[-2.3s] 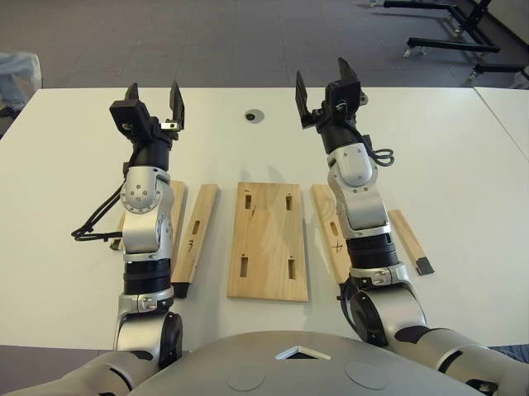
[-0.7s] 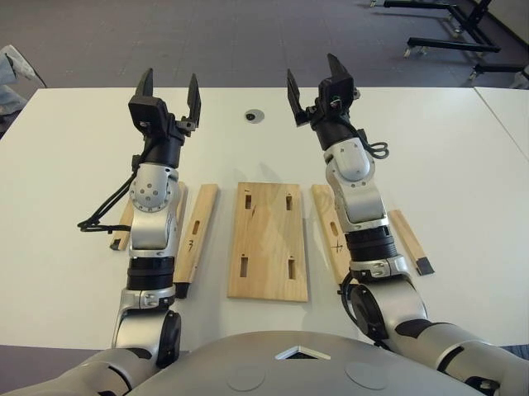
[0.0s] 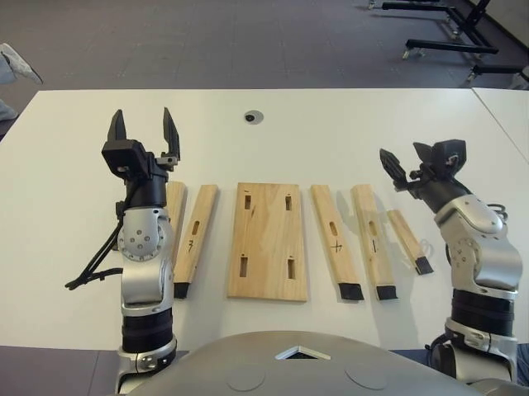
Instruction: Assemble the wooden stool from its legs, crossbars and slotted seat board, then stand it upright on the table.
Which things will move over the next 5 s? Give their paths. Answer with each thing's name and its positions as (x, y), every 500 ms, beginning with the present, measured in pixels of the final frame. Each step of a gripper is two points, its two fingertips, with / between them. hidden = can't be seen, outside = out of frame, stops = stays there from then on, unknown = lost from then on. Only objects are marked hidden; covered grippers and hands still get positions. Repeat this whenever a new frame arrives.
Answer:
short wooden crossbar: (411, 242) (408, 236) (405, 230) (403, 224) (320, 143) (251, 83) (238, 104) (229, 113) (227, 109) (215, 101) (203, 93)
left gripper: (120, 110)/(165, 107) (113, 107)/(161, 103) (107, 104)/(156, 100) (100, 101)/(152, 96) (181, 99)/(208, 95) (246, 95)/(255, 92) (244, 90)/(263, 82) (245, 91)/(261, 84) (241, 89)/(250, 84) (225, 82)/(233, 76) (208, 75)/(217, 68)
right gripper: (380, 149)/(414, 143) (387, 178)/(414, 172) (393, 206)/(414, 202) (399, 234)/(414, 231) (323, 165)/(338, 155) (259, 114)/(274, 99) (246, 131)/(260, 117) (238, 137)/(251, 124) (242, 133)/(255, 120) (255, 120)/(272, 108) (268, 106)/(289, 96)

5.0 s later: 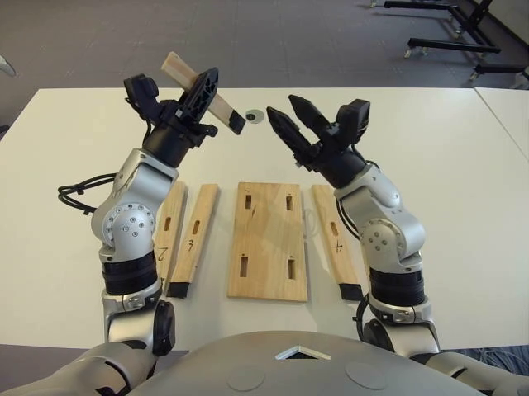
short wooden crossbar: (203, 93) (139, 140) (141, 179) (140, 204) (138, 205) (140, 203) (144, 204) (148, 205) (148, 207) (155, 210) (157, 208)
left gripper: (208, 75)/(217, 68) (144, 123)/(152, 122) (144, 164)/(152, 162) (140, 190)/(148, 187) (136, 190)/(143, 187) (139, 189)/(147, 186) (143, 190)/(151, 188) (148, 191)/(156, 189) (135, 201)/(160, 196) (131, 150)/(162, 153) (127, 116)/(173, 122)
right gripper: (268, 106)/(289, 96) (322, 90)/(356, 87) (323, 103)/(357, 100) (321, 109)/(355, 105) (317, 104)/(351, 99) (319, 100)/(353, 95) (322, 99)/(356, 94) (325, 97)/(360, 93) (327, 96)/(363, 92) (328, 90)/(364, 87) (319, 96)/(353, 93)

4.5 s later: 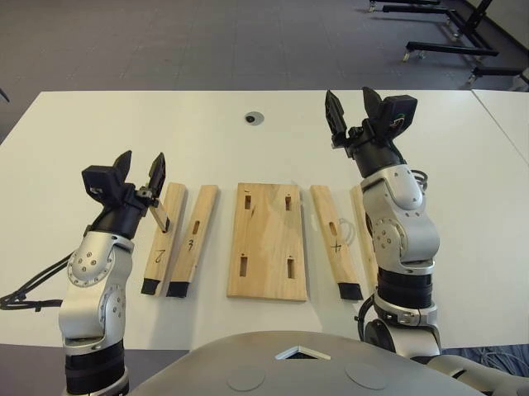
left gripper: (131, 150)/(162, 153) (127, 116)/(173, 122) (126, 103)/(180, 109) (130, 121)/(180, 124) (110, 108)/(164, 108) (82, 156)/(132, 155) (107, 214)/(144, 221) (135, 227)/(166, 239) (151, 238)/(181, 250) (151, 229)/(182, 240) (149, 238)/(176, 249)
right gripper: (328, 90)/(364, 87) (319, 96)/(353, 93) (315, 98)/(350, 95) (321, 95)/(356, 92) (325, 98)/(359, 96) (327, 100)/(362, 98) (328, 104)/(363, 103) (328, 109)/(363, 108) stops

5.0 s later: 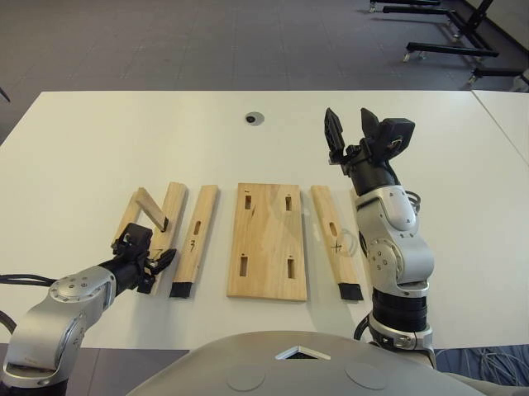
short wooden crossbar: (151, 209) (150, 205) (157, 166) (164, 127) (175, 107) (187, 120) (202, 114) (243, 124) (261, 146) (262, 154) (269, 156)
wooden leg marked 2: (164, 238) (164, 233) (194, 188) (225, 142) (249, 118) (260, 130) (275, 125) (297, 124) (303, 141) (308, 152) (319, 156)
left gripper: (149, 238)/(176, 249) (148, 238)/(169, 243) (176, 204)/(196, 212) (203, 170)/(223, 181) (225, 153)/(243, 165) (236, 162)/(252, 177) (235, 156)/(248, 171) (222, 151)/(236, 164) (215, 154)/(231, 167) stops
right gripper: (328, 107)/(362, 108) (328, 107)/(362, 107) (302, 99)/(325, 100) (276, 91)/(289, 93) (252, 92)/(257, 91) (241, 101)/(242, 95) (254, 95)/(255, 87) (272, 115)/(280, 99) (276, 144)/(286, 123) (281, 156)/(289, 134) (292, 161)/(299, 138)

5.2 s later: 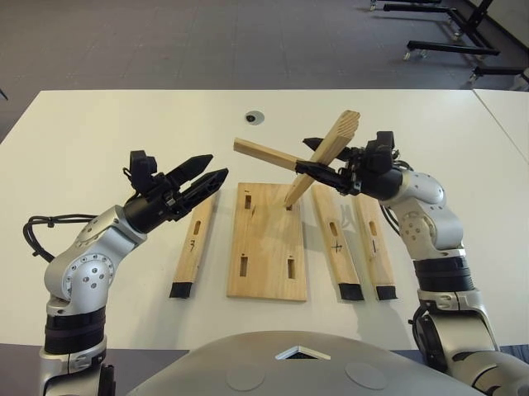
short wooden crossbar: (272, 157) (273, 161) (275, 165) (278, 169) (275, 164) (272, 160) stops
left gripper: (212, 155)/(228, 170) (213, 158)/(229, 172) (214, 160)/(230, 174) (218, 161)/(234, 175) (221, 160)/(238, 174) (222, 158)/(239, 172) (221, 158)/(238, 172) (205, 156)/(225, 168) (132, 126)/(165, 127) (113, 132)/(150, 129) (110, 147)/(146, 142)
right gripper: (297, 163)/(303, 140) (299, 168)/(304, 144) (301, 172)/(305, 149) (303, 176)/(306, 153) (302, 173)/(304, 153) (305, 134)/(313, 109) (300, 79)/(314, 57) (412, 10)/(436, 7) (371, 151)/(405, 153) (360, 216)/(390, 215) (363, 255)/(385, 247)

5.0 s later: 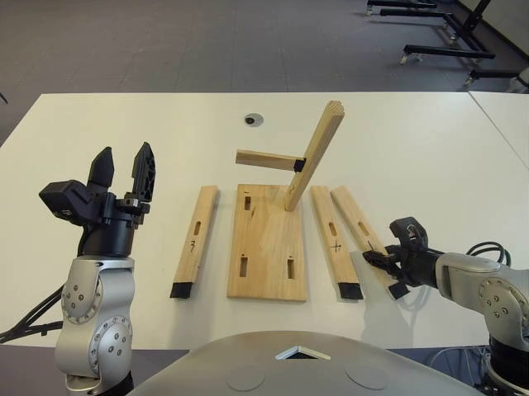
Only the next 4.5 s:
wooden leg marked 1: (369, 242) (407, 66) (373, 27) (289, 79) (227, 112) (219, 134) (210, 134) (184, 152) (175, 147) (194, 154)
left gripper: (110, 147)/(146, 142) (94, 95)/(133, 93) (173, 79)/(194, 102) (250, 104)/(255, 149) (266, 121)/(272, 164) (265, 129)/(271, 169) (255, 127)/(262, 157) (208, 141)/(220, 164) (200, 131)/(212, 151) (216, 138)/(226, 157)
right gripper: (363, 255)/(385, 247) (393, 76)/(418, 81) (365, 46)/(381, 34) (291, 146)/(289, 114) (260, 199)/(263, 165) (261, 211)/(263, 178) (271, 215)/(268, 179) (308, 191)/(303, 135) (318, 159)/(316, 102) (320, 158)/(315, 98)

